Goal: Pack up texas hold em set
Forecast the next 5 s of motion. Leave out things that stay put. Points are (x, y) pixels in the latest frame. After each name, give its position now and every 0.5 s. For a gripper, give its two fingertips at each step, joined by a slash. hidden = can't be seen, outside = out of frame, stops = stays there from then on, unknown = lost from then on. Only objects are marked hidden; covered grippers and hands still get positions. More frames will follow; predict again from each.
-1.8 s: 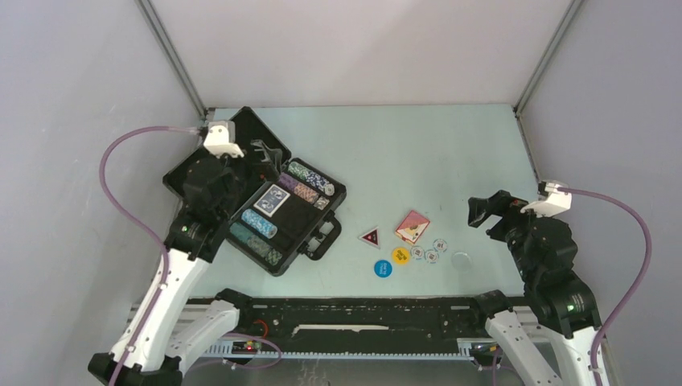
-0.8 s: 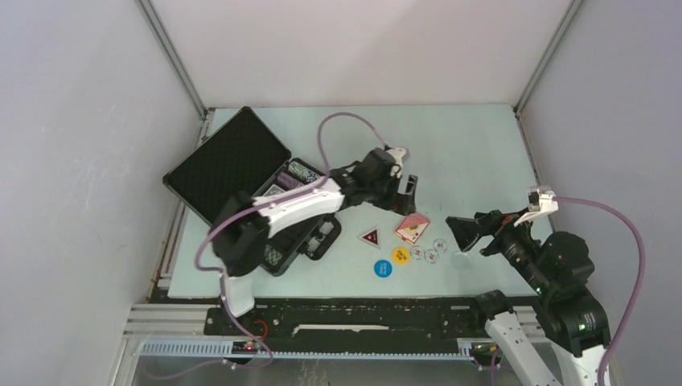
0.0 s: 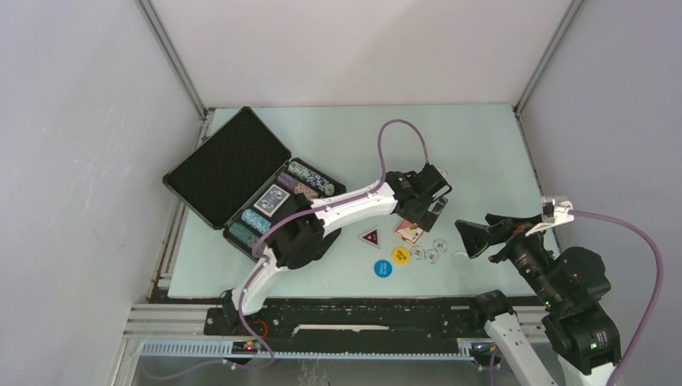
red playing card deck: (412, 226) (412, 227) (411, 228) (404, 223) (346, 219) (301, 219) (293, 217) (289, 217) (293, 218) stops
robot's left gripper: (401, 212)/(426, 226) (403, 221)/(427, 234) (406, 222)/(424, 232) (402, 220)/(420, 232) (346, 203)/(364, 216) (281, 206)/(301, 216) (282, 204)/(302, 213) (283, 211)/(301, 222) (286, 211)/(303, 222) (293, 209)/(310, 220) (293, 211)/(310, 222)

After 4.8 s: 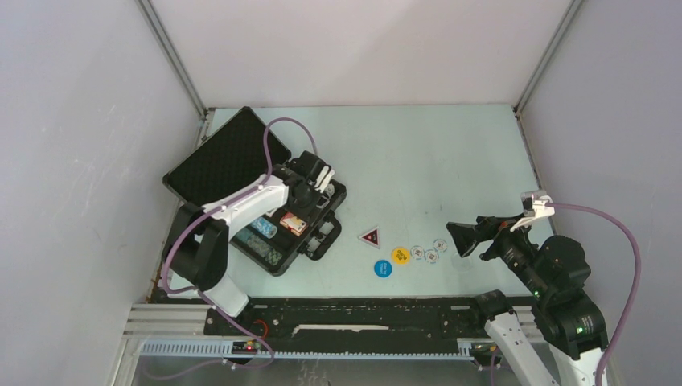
robot's left gripper: (293, 211)/(310, 221) (291, 211)/(311, 222) (285, 207)/(312, 216) (280, 227)/(306, 216) (286, 226)/(308, 211) (278, 224)/(303, 211) (284, 212)/(310, 205) (289, 213)/(305, 208) (291, 214)/(312, 211) (298, 209)/(319, 204) (293, 216)/(318, 210)

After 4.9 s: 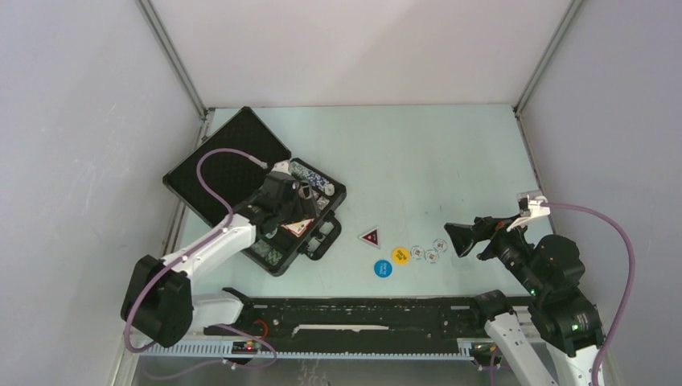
robot's left gripper: (293, 215)/(317, 209) (302, 206)/(326, 200) (302, 204)/(324, 196) (295, 214)/(320, 208) (311, 209)/(336, 211) (339, 230)/(365, 241) (358, 250)/(383, 256) (349, 232)/(371, 235) (358, 220)/(384, 226) (356, 226)/(379, 243) (366, 227)/(386, 245)

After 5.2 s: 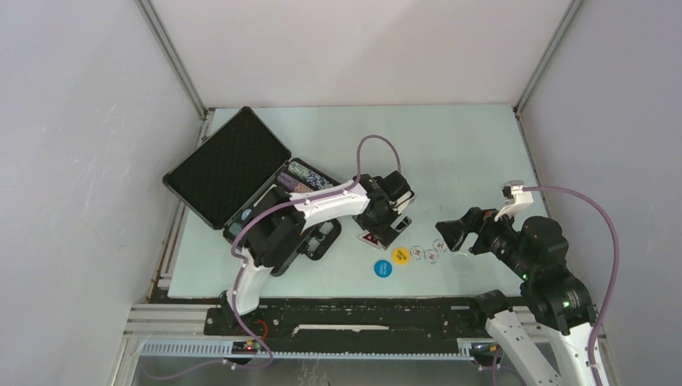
red and black triangular marker: (371, 238) (371, 238) (371, 238) (370, 238) (370, 234) hidden (271, 203) (272, 195) stops
robot's left gripper: (367, 230)/(386, 247) (365, 233)/(383, 250) (366, 233)/(382, 251) (367, 234)/(380, 249) (367, 232)/(380, 246) (344, 209)/(360, 222) (268, 198)/(287, 203) (265, 193)/(284, 195) (271, 192)/(290, 193) (266, 191)/(288, 194) (260, 185)/(288, 188)

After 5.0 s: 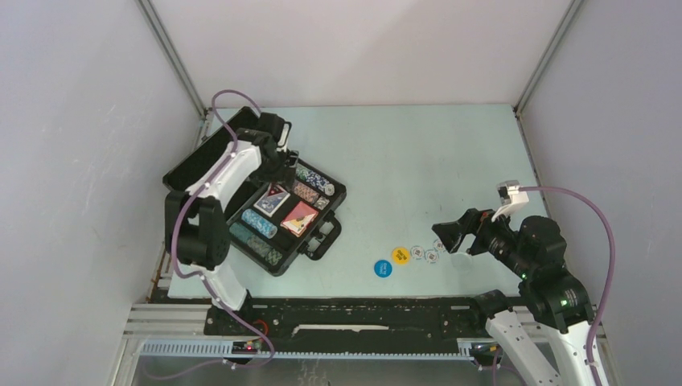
robot's left gripper: (260, 185)/(288, 188) (270, 199)/(298, 202) (266, 201)/(294, 202) (265, 200)/(293, 201) (267, 194)/(295, 195) (320, 192)/(345, 204) (310, 184)/(337, 197) stops
robot's right gripper: (434, 225)/(460, 221) (434, 225)/(460, 221) (434, 225)/(460, 221) (434, 225)/(460, 221) (433, 224)/(459, 221) (451, 212)/(479, 219) (464, 216)/(484, 243) (463, 246)/(478, 273) (453, 245)/(467, 270) (456, 248)/(468, 270) (455, 251)/(465, 269)

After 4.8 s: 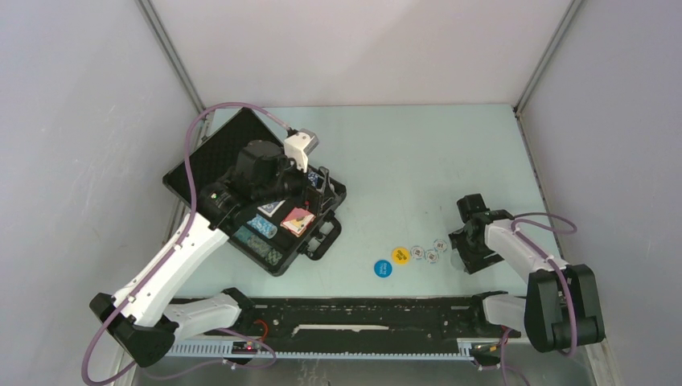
clear round dealer button: (460, 260) (458, 251) (445, 242) (422, 233) (401, 224) (401, 224) (401, 224) (400, 224) (400, 224) (394, 218) hidden
robot's left gripper: (313, 183)/(338, 198) (315, 187)/(340, 201) (316, 187)/(340, 202) (313, 186)/(339, 199) (311, 186)/(337, 199) (326, 198)/(352, 209) (377, 204)/(403, 214) (389, 217)/(413, 231) (393, 219)/(407, 228) (385, 208)/(400, 218) (297, 188)/(316, 192)
robot's right gripper: (455, 248)/(467, 270) (456, 251)/(465, 268) (449, 218)/(460, 234) (404, 214)/(416, 228) (389, 212)/(411, 230) (438, 190)/(466, 204) (460, 201)/(485, 218) (468, 201)/(491, 218) stops

